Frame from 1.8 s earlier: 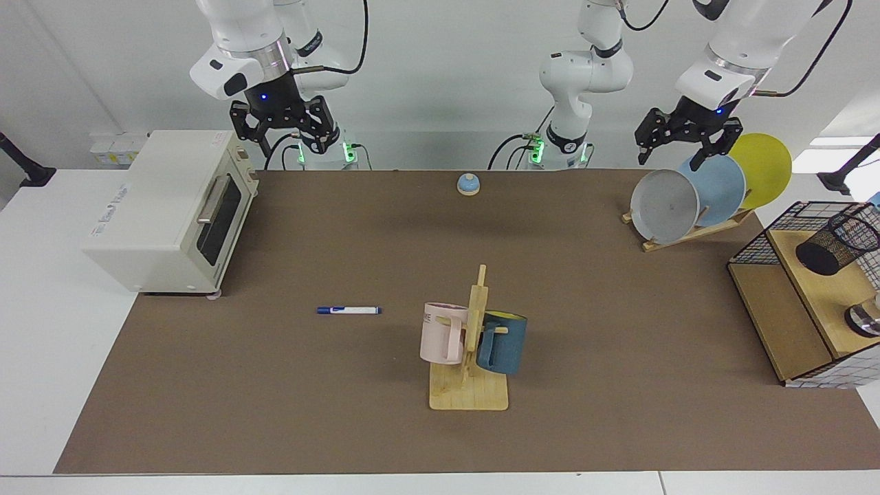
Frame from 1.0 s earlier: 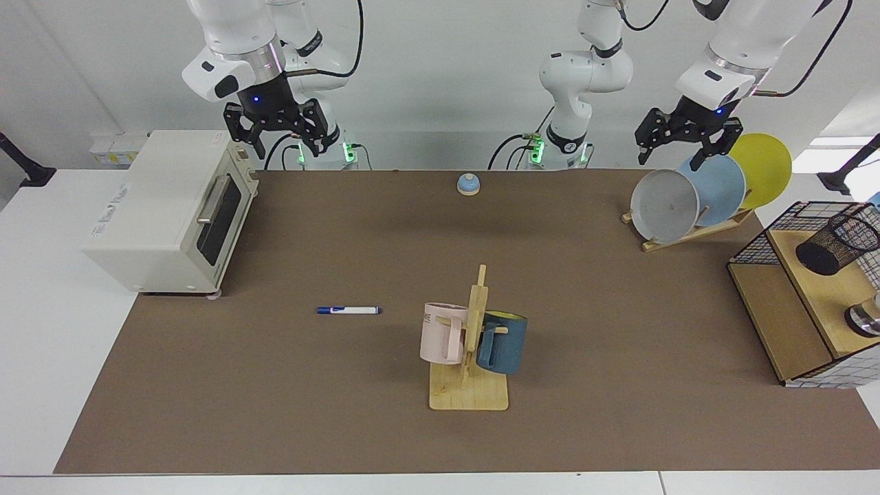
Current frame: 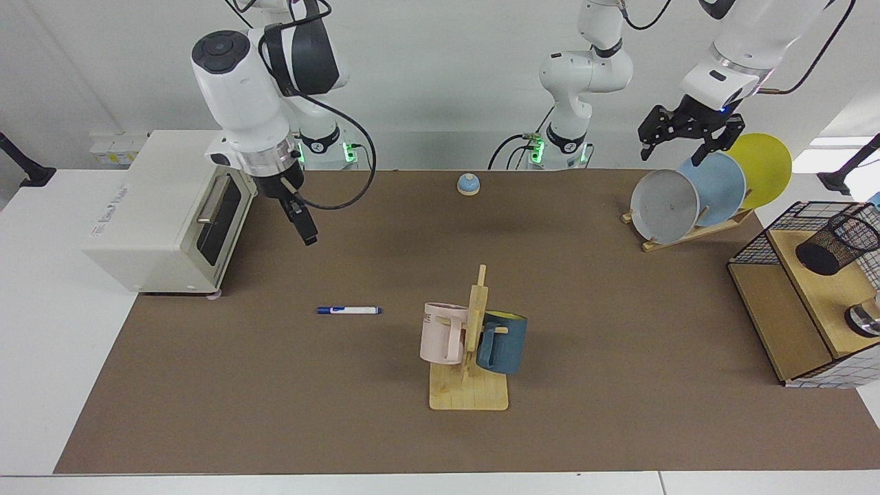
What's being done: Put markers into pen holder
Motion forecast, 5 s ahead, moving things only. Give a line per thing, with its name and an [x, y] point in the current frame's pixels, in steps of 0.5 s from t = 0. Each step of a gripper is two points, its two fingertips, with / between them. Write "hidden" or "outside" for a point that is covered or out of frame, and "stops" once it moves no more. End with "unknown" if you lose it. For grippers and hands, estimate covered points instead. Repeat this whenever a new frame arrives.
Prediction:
blue and white marker: [348, 311] [348, 311] [348, 311] [348, 311] [348, 311] [348, 311] [347, 312] [344, 308] [358, 260] [387, 213] [431, 182]
robot's left gripper: [647, 159]/[694, 163] [646, 155]/[693, 160] [646, 155]/[693, 160] [644, 155]/[691, 160] [644, 154]/[691, 159] [644, 154]/[691, 159] [640, 153]/[687, 159] [638, 153]/[685, 158] [638, 151]/[684, 156] [636, 152]/[683, 159] [571, 145]/[615, 168]
robot's right gripper: [295, 215]/[313, 245] [330, 264]/[331, 299] [346, 284]/[347, 318] [347, 294]/[346, 326] [346, 298]/[345, 325] [347, 302]/[345, 329] [344, 314]/[343, 321] [341, 310]/[340, 316] [347, 256]/[347, 262] [397, 197]/[398, 203] [441, 177]/[442, 183]

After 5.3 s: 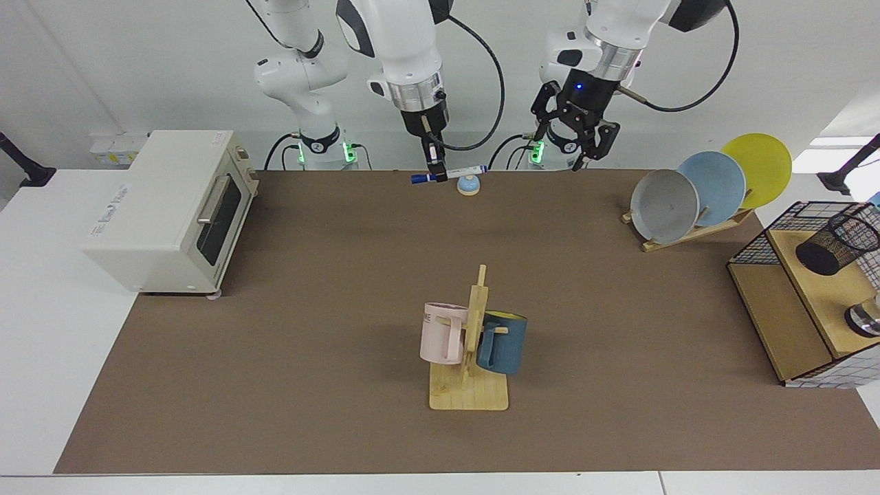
blue and white marker: [450, 173] [475, 166] [492, 168] [494, 170] [495, 173] [495, 175] [495, 175] [500, 177] [514, 183] [530, 185] [561, 185]
robot's left gripper: [541, 142]/[577, 169] [525, 149]/[547, 180] [497, 154]/[513, 184] [497, 162]/[508, 183] [496, 165]/[507, 184] [501, 173]/[507, 184] [503, 176]/[506, 183] [508, 178]/[512, 184] [524, 183]/[529, 189] [551, 176]/[558, 182] [603, 171]/[611, 175]
robot's right gripper: [443, 176]/[444, 182] [469, 168]/[470, 173] [485, 169]/[487, 174] [486, 173]/[488, 178] [490, 177]/[492, 182] [491, 179]/[492, 184] [491, 180]/[493, 185] [466, 177]/[472, 199] [370, 164]/[397, 186] [305, 167]/[347, 177] [263, 172]/[313, 172]

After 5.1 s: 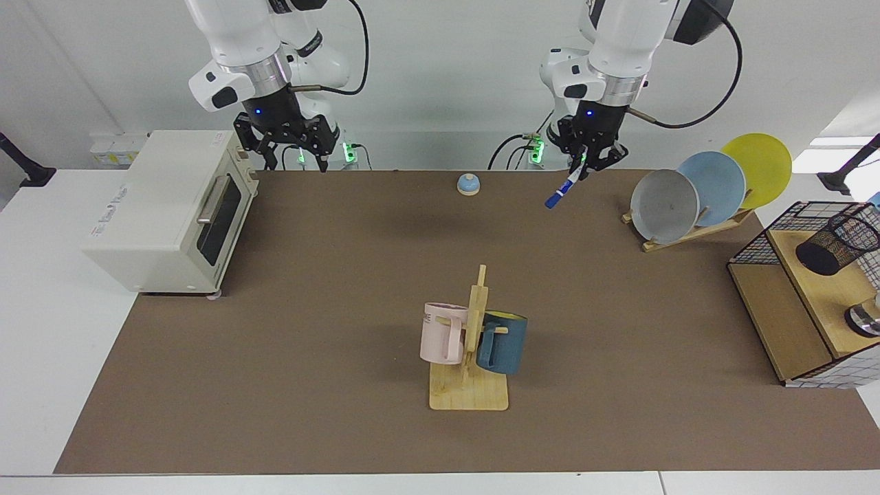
blue and white marker: [568, 184] [700, 185] [798, 182] [833, 186] [870, 203] hidden hidden [877, 216] [873, 217] [871, 217] [866, 220]
robot's left gripper: [612, 170]/[620, 174] [711, 168]/[720, 172] [815, 167]/[824, 172] outside outside outside outside outside outside outside [877, 214]/outside

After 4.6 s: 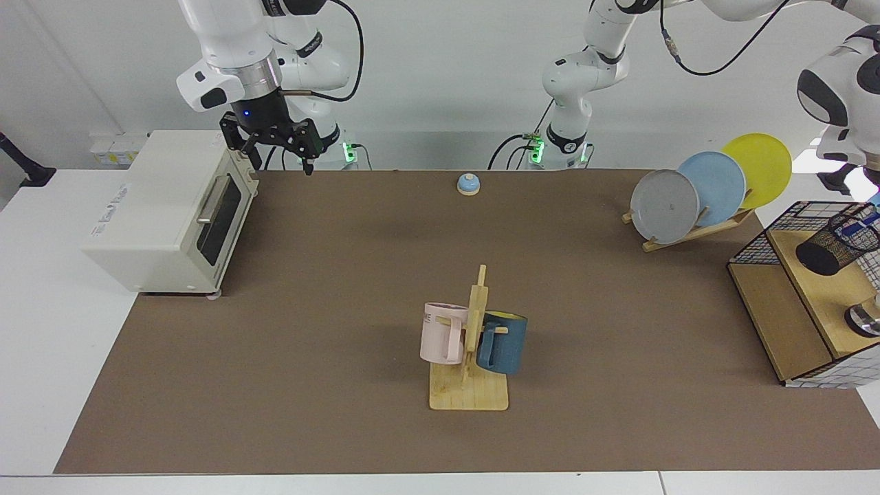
blue and white marker: [872, 217] [864, 222] [856, 226] [851, 228] [848, 230] [844, 235] stops
robot's left gripper: outside [875, 214]/outside [864, 217]/[870, 224] [859, 219]/[864, 225] [858, 219]/[864, 226] [855, 217]/[865, 228] [862, 213]/[871, 224] outside [836, 173]/[862, 188] [755, 175]/[799, 196] [685, 157]/[736, 175]

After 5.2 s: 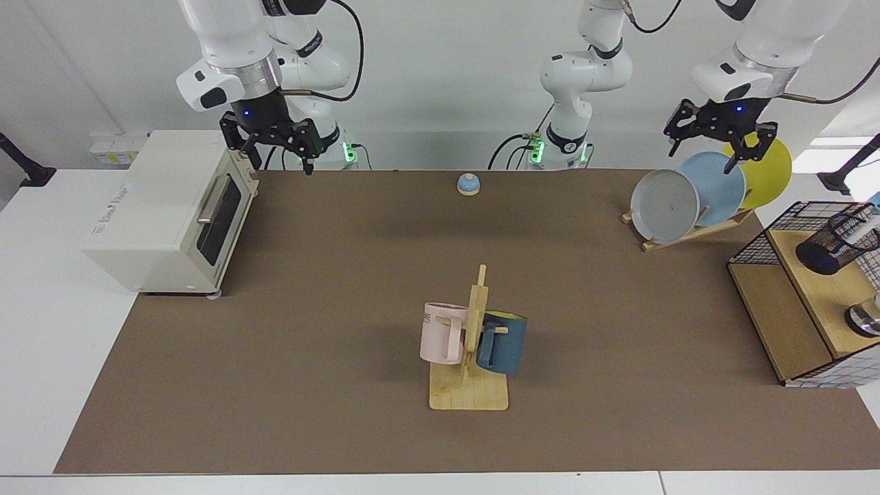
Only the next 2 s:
robot's left gripper: [670, 155]/[721, 169] [656, 151]/[708, 162] [656, 157]/[707, 166] [654, 169]/[705, 177] [654, 170]/[704, 177]

